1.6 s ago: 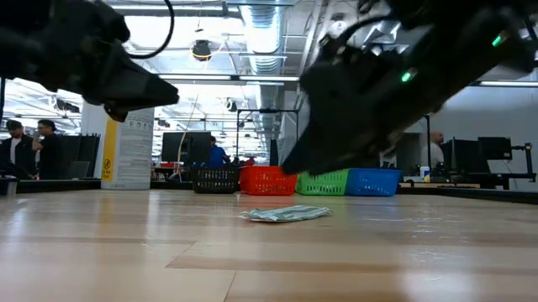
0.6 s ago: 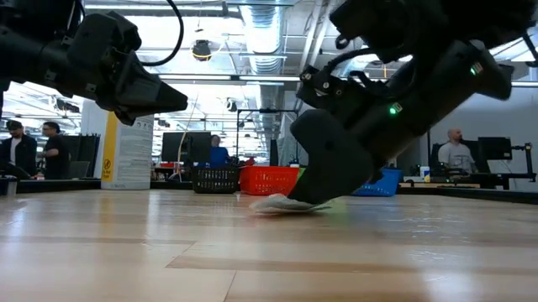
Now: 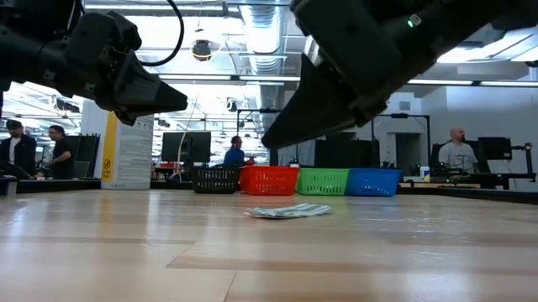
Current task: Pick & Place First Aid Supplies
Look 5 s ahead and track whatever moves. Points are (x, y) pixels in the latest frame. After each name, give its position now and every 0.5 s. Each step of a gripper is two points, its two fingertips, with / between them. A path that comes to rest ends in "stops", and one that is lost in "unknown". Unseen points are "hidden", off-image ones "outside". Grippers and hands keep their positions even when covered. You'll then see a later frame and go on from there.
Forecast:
white and green bandage packet: (291, 210) (285, 209) (279, 209) (268, 185) (247, 127) (240, 89) (234, 83) (228, 79) (222, 73) (218, 77) (214, 83)
white and green bandage packet: (288, 213) (283, 213) stops
robot's left gripper: (186, 104)/(185, 100) (186, 104)/(185, 100) (186, 103)/(185, 99) (186, 103)/(185, 98) (178, 85)/(172, 77) (179, 61)/(173, 48) (189, 64)/(182, 45) (226, 85)/(222, 59) (231, 81)/(227, 57) (231, 75)/(230, 67) (231, 71)/(231, 71)
robot's right gripper: (267, 142)/(271, 143) (281, 190)/(293, 184) (284, 221)/(290, 216) (292, 215)/(293, 215) (255, 130)/(255, 130) (242, 90)/(242, 90) (235, 83)/(235, 83) (234, 83)/(234, 83) (227, 75)/(227, 74) stops

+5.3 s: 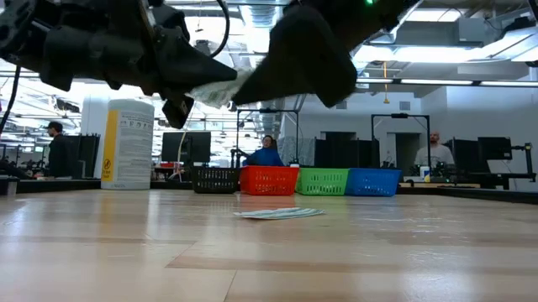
white and green bandage packet: (222, 90) (243, 117) (256, 115) hidden hidden hidden hidden hidden hidden hidden hidden
white and green bandage packet: (279, 214) (279, 214) (279, 214) (279, 214) (279, 214) (279, 214) (279, 214) (279, 214) (271, 213) (279, 209) (276, 146)
robot's left gripper: (235, 76)/(235, 76) (247, 107)/(247, 107) (260, 104)/(260, 104) (256, 110)/(256, 110) (263, 133)/(266, 132) (240, 110)/(242, 108) (213, 116)/(211, 112) (203, 97)/(197, 91) (199, 90)/(193, 84) (199, 90)/(193, 84) (201, 95)/(198, 85)
robot's right gripper: (236, 98)/(241, 90) (256, 124)/(267, 119) (279, 152)/(286, 149) (275, 148)/(282, 146) (274, 154)/(281, 152) (291, 161)/(295, 157) (282, 173)/(292, 172) (290, 190)/(305, 185) (290, 246)/(303, 233) (302, 239)/(303, 239) (287, 149)/(287, 149)

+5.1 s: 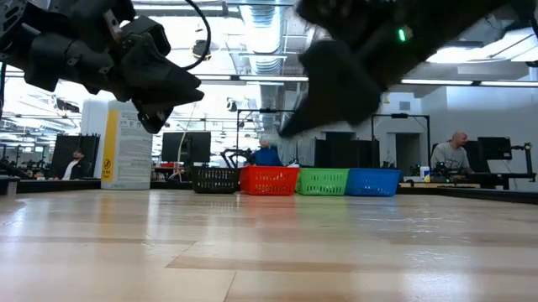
white and green bandage packet: (276, 136) (250, 93) (248, 89) (245, 95) (238, 103) (231, 111) (240, 115) (258, 119) (268, 133) hidden hidden
robot's left gripper: (202, 95)/(199, 86) (211, 87)/(207, 70) (231, 109)/(230, 92) (235, 98)/(233, 80) (236, 98)/(233, 81) (234, 94)/(234, 93) (236, 123)/(237, 123) (257, 109)/(257, 109) (269, 131)/(269, 131) (260, 137)/(266, 134) (207, 76)/(209, 69)
robot's right gripper: (283, 138)/(283, 138) (248, 88)/(248, 88) (244, 88)/(244, 88) (246, 94)/(246, 94) (240, 85)/(240, 85) (239, 81)/(240, 80) (264, 80)/(276, 69) (322, 165)/(328, 154) (321, 165)/(328, 157) (325, 167)/(330, 157) (326, 173)/(329, 159)

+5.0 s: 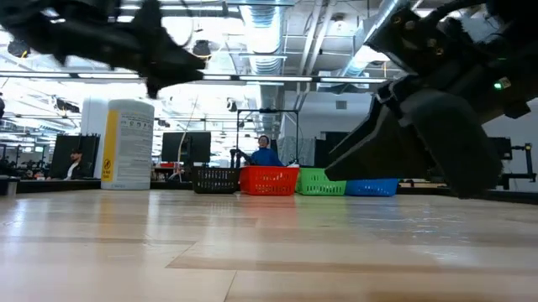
robot's left gripper: (207, 76)/(209, 69) (150, 90)/(144, 79) (138, 82)/(131, 72) (147, 72)/(141, 62) (158, 77)/(156, 69) (158, 76)/(156, 68) (152, 52)/(149, 41) (151, 47)/(148, 35) (155, 55)/(154, 45) stops
robot's right gripper: (326, 173)/(329, 159) (310, 34)/(301, 54) (421, 7)/(388, 35) (459, 42)/(426, 66) (451, 62)/(423, 81) stops

